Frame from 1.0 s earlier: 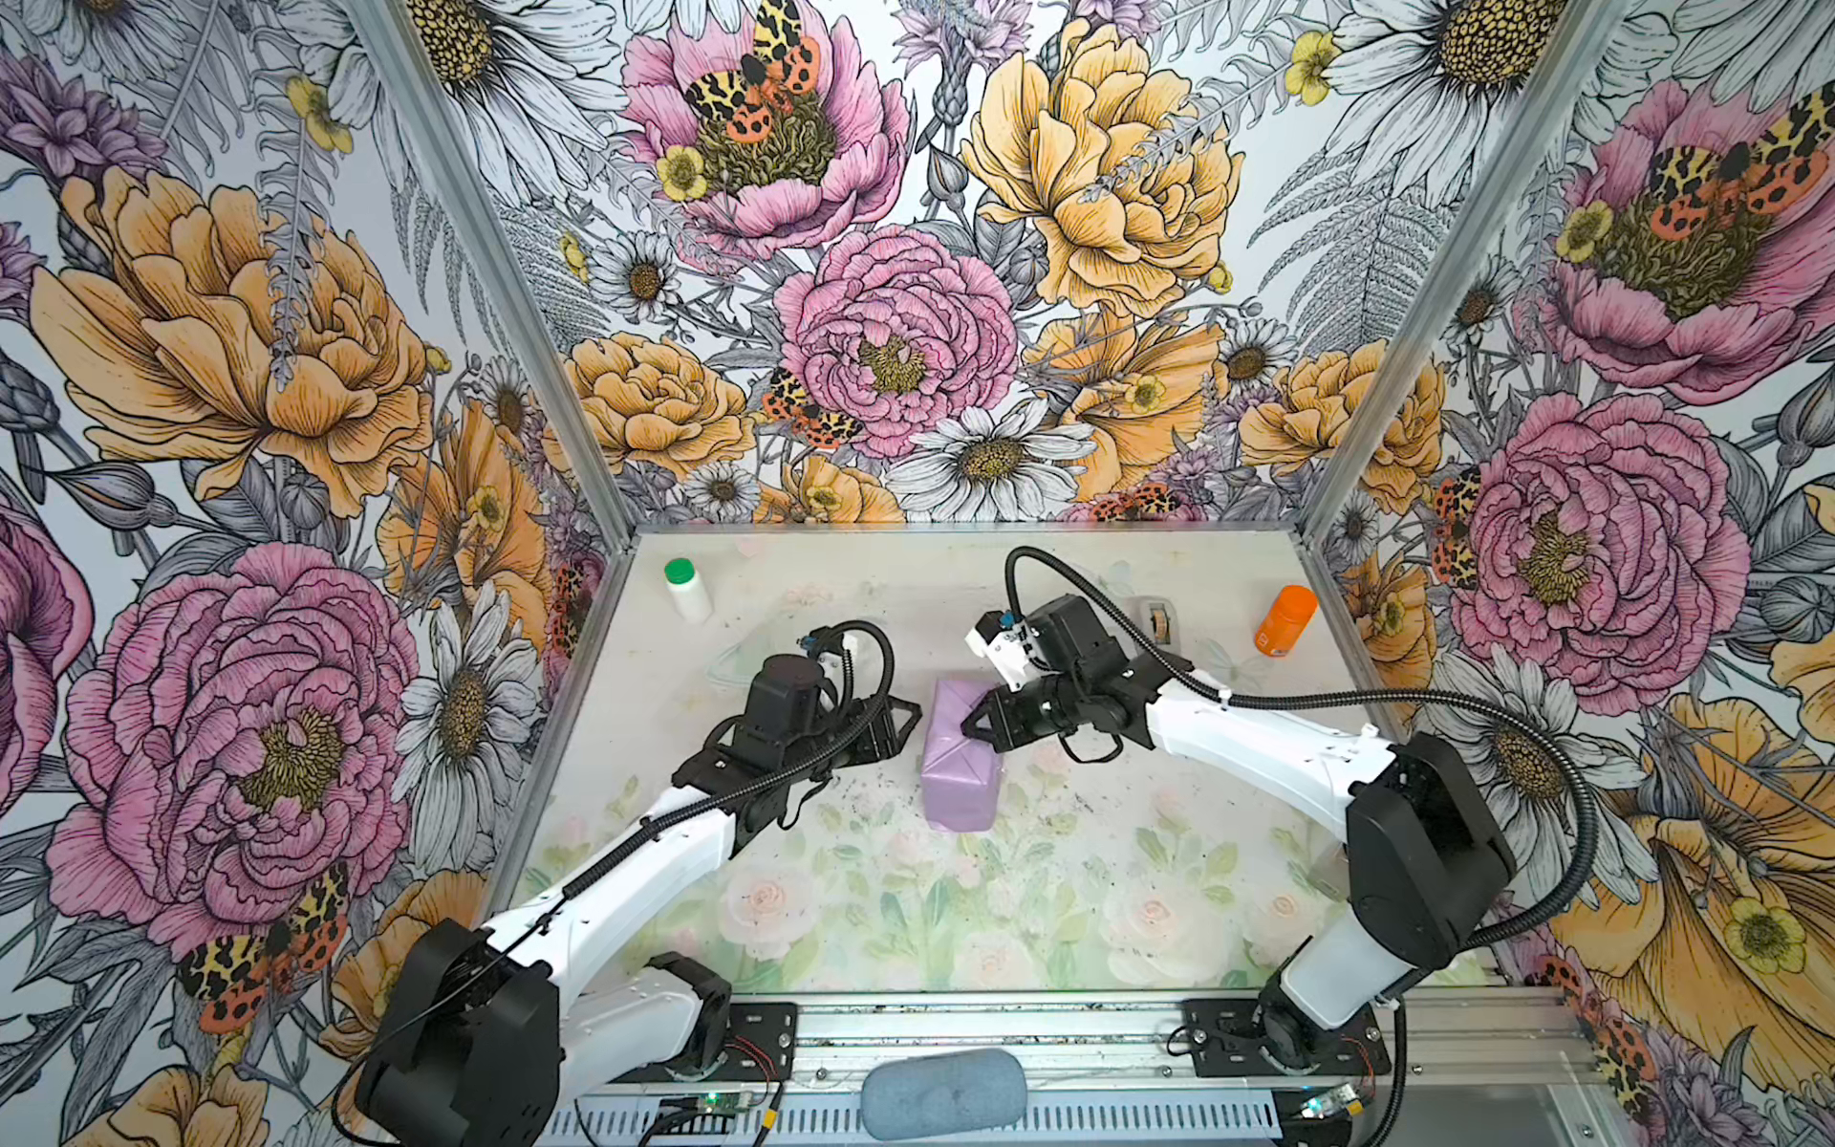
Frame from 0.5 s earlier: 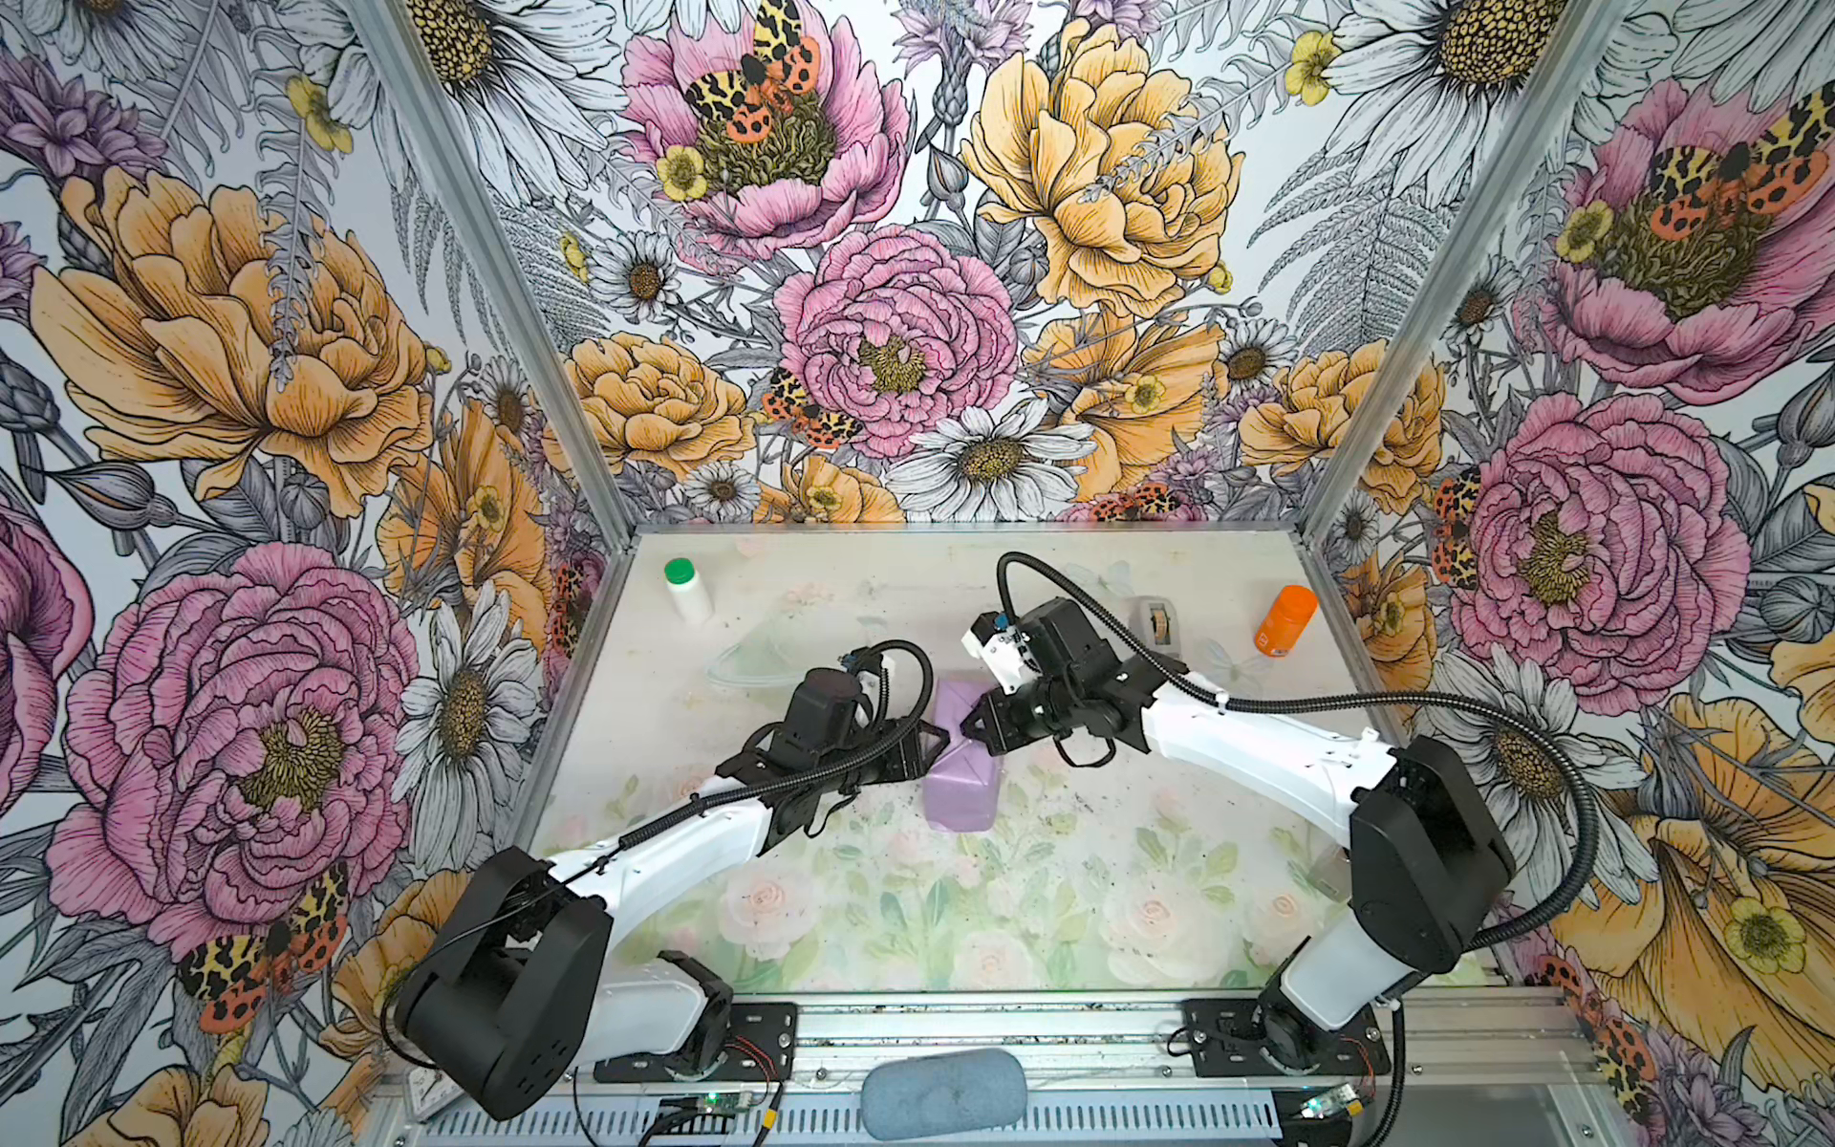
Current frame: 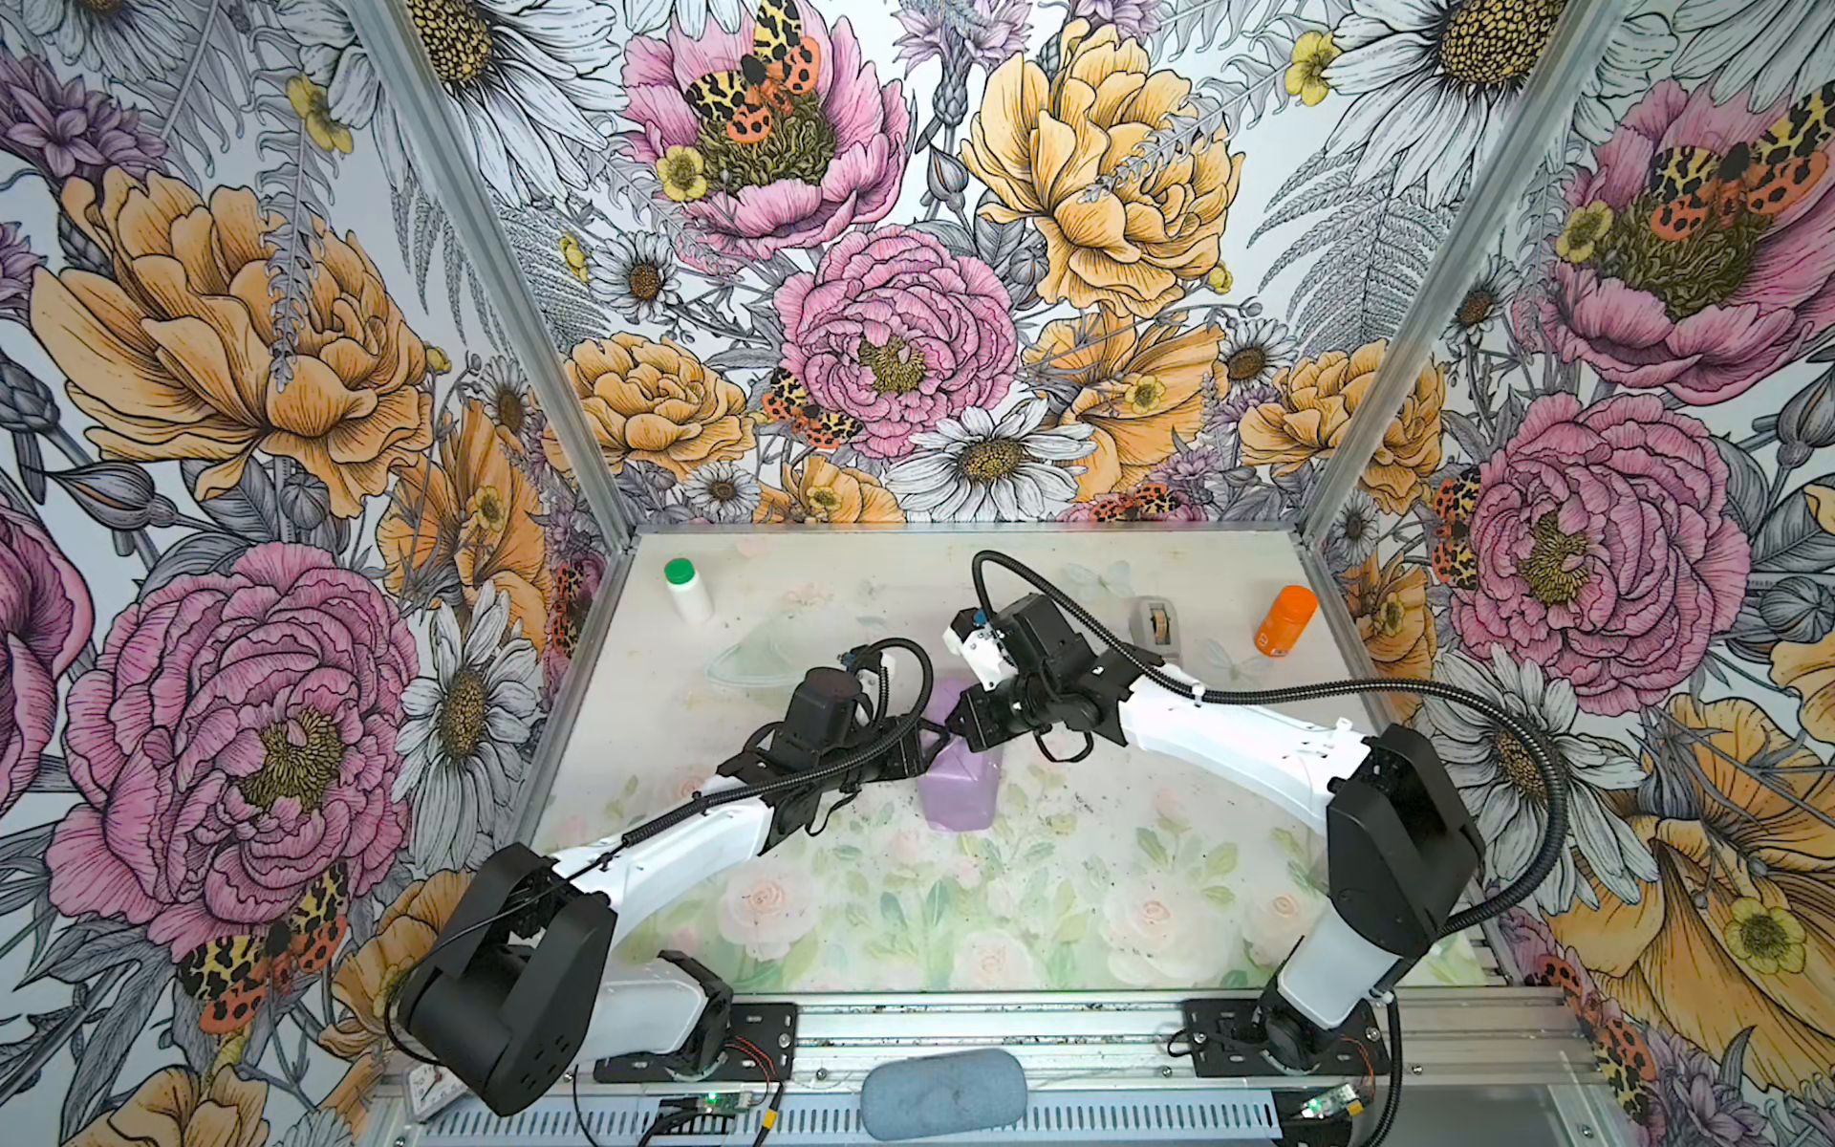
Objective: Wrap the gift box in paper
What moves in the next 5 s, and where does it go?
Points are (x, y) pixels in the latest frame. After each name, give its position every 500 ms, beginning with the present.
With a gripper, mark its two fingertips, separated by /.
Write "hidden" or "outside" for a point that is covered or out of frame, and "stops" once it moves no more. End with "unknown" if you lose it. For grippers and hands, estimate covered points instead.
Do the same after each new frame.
purple wrapped gift box: (960, 751) (960, 751) (960, 751) (960, 751) (960, 751) (960, 751) (960, 751) (960, 751) (955, 748) (892, 740) (883, 740)
robot's left gripper: (919, 740)/(948, 736) (906, 738)/(940, 734) (910, 739)/(946, 735) (926, 723)/(963, 719) (930, 729)/(957, 725) (910, 720)/(940, 714) (901, 718)/(934, 712) (917, 736)/(945, 730) (905, 727)/(932, 720) (790, 730)/(835, 708) (797, 735)/(840, 713)
robot's right gripper: (948, 726)/(949, 726) (947, 721)/(957, 717) (1004, 724)/(1024, 721) (986, 745)/(1015, 740) (984, 758)/(1005, 754) (1011, 753)/(1035, 749) (1029, 753)/(1049, 752) (1011, 752)/(1030, 751) (1020, 749)/(1041, 747) stops

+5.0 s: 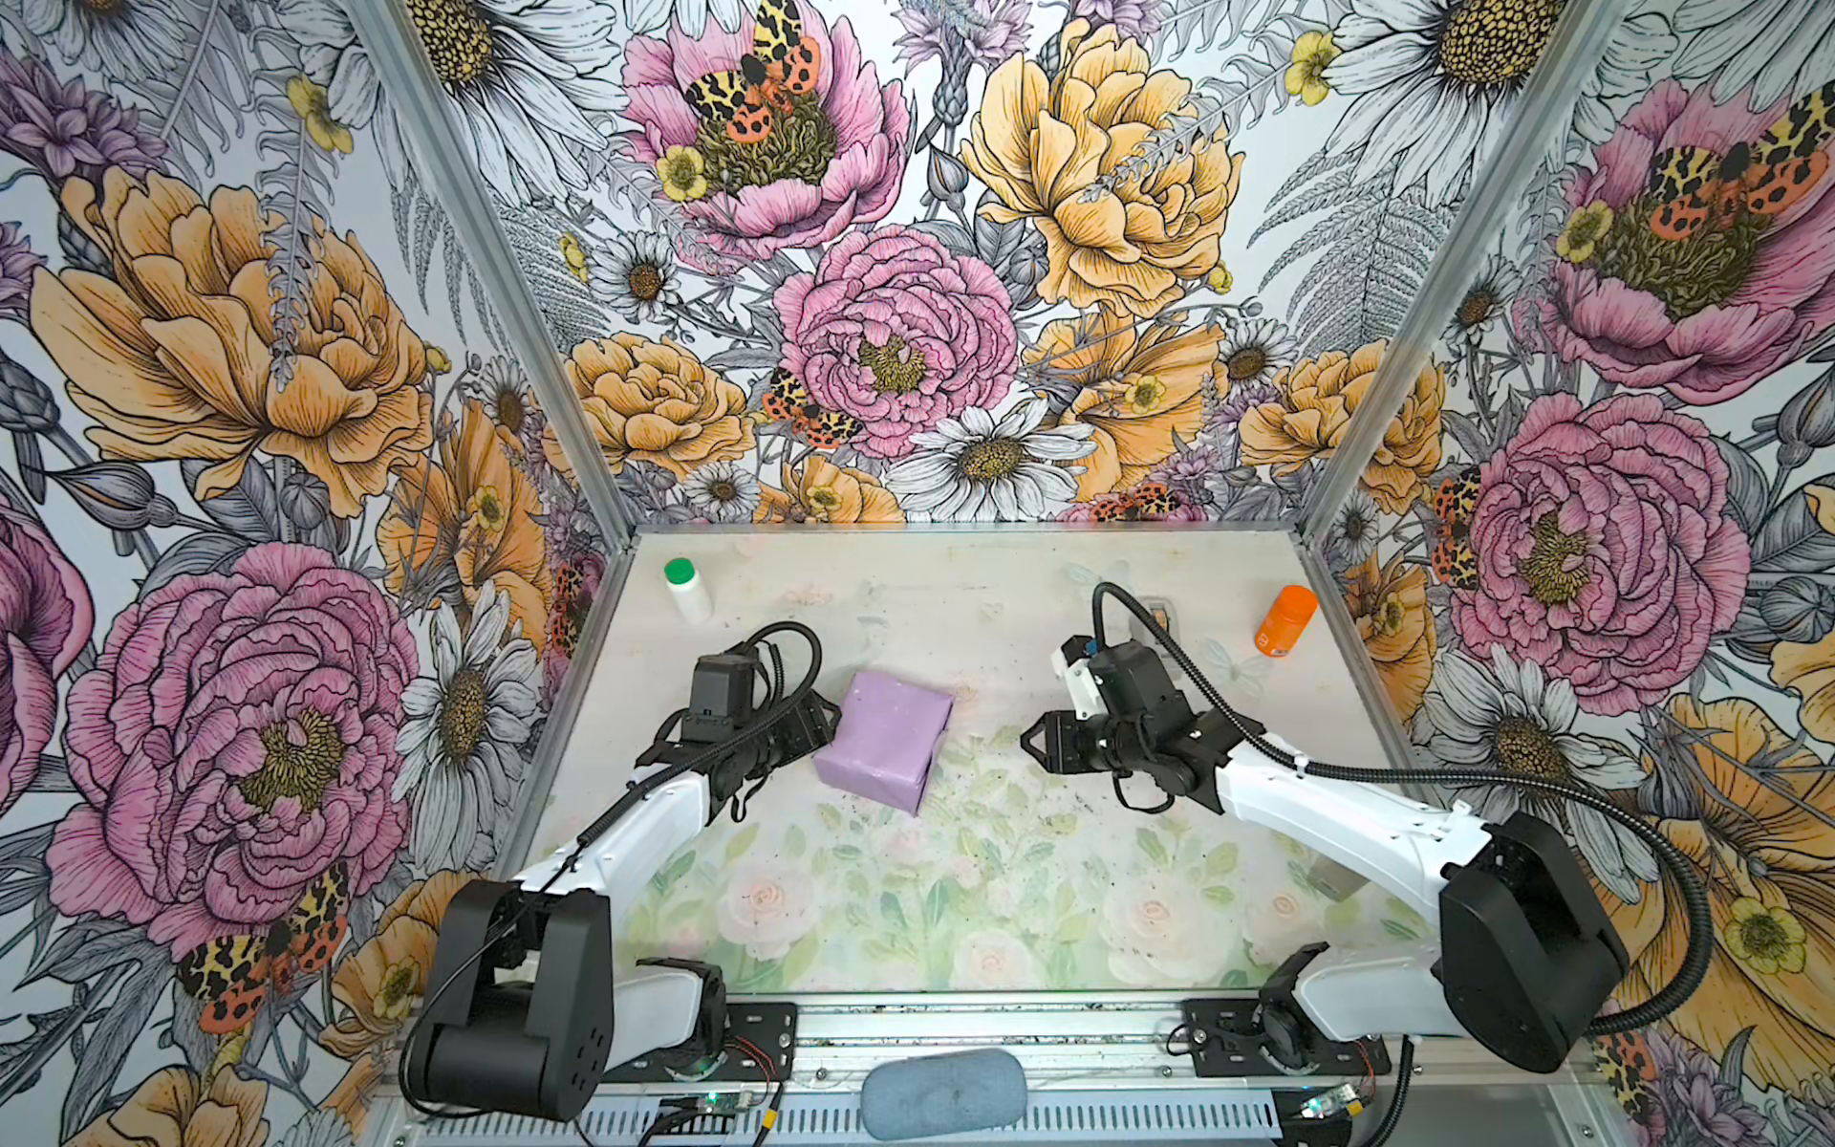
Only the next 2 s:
purple wrapped gift box: (883, 740) (943, 737) (966, 731) stops
robot's left gripper: (797, 735)/(840, 713) (893, 749)/(935, 737) (882, 713)/(940, 700) (702, 685)/(780, 670) (697, 685)/(770, 679)
robot's right gripper: (1023, 740)/(1047, 740) (1047, 731)/(1071, 732) (1090, 715)/(1118, 719) (1189, 669)/(1262, 689) (1207, 668)/(1281, 681)

